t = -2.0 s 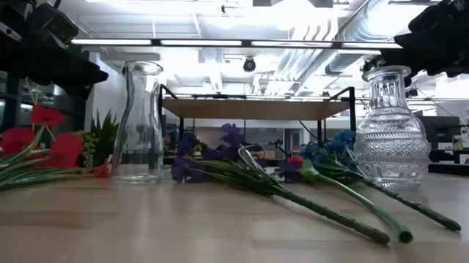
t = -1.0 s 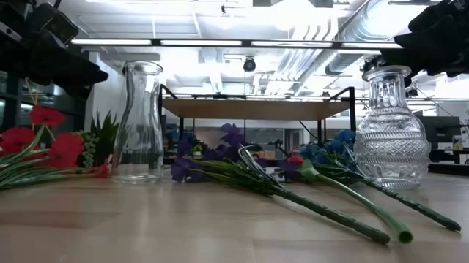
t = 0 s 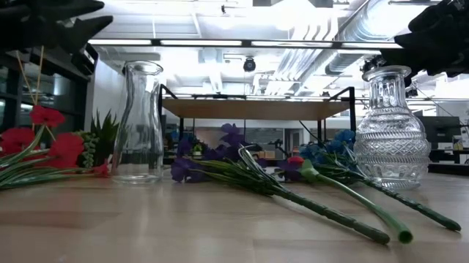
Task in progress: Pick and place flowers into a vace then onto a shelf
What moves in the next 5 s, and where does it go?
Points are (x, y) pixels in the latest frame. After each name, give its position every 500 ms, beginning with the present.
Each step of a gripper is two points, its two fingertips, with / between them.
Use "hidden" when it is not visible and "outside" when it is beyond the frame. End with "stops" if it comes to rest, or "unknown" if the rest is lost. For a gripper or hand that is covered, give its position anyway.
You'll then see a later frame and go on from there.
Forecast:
robot's left gripper: (113, 18)/(101, 1) (111, 0)/outside outside outside outside outside outside outside outside outside outside
robot's right gripper: (394, 39)/(380, 50) outside/(387, 4) outside outside outside outside outside outside outside outside outside

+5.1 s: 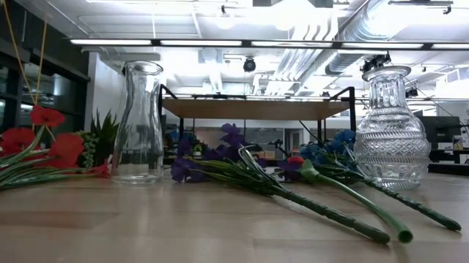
purple flower bunch: (251, 175) (251, 175) (251, 175) (251, 175) (251, 175) (248, 176) (237, 177) (236, 177) (234, 156) (231, 125) (229, 57)
red flower bud with thick green stem: (347, 192) (347, 192) (347, 192) (347, 192) (347, 192) (347, 192) (347, 192) (347, 192) (356, 190) (363, 188) (363, 188)
robot's right gripper: outside (241, 49)/(265, 66) (244, 116)/(268, 124) (250, 125)/(271, 130) (248, 142)/(269, 145) (246, 195)/(269, 193) (238, 193)/(259, 191) (242, 215)/(262, 211) (263, 183)/(267, 183) (263, 149)/(264, 149) (256, 70)/(257, 70)

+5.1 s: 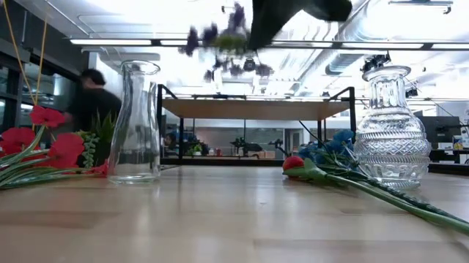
robot's left gripper: outside outside outside outside outside outside outside outside (94, 2)/outside (97, 4)/outside (100, 6)/outside
robot's right gripper: (254, 48)/(255, 49) outside outside outside outside outside outside outside outside outside outside

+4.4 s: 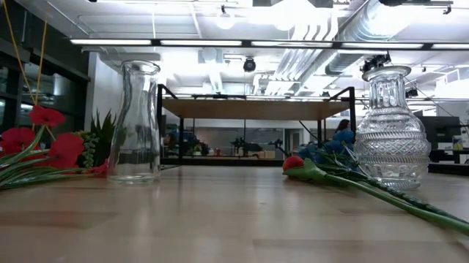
robot's left gripper: (97, 3)/outside (99, 6)/outside (100, 6)/outside (100, 6)/outside outside outside outside outside outside outside outside

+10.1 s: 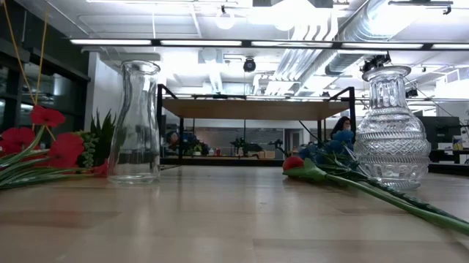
purple flower bunch: hidden hidden hidden hidden hidden (129, 9) (142, 18) (149, 23) stops
robot's left gripper: outside outside outside outside outside outside (154, 13)/(157, 9) (155, 15)/(158, 11) (155, 26)/(158, 22) (154, 28)/(156, 25) (155, 32)/(157, 29)

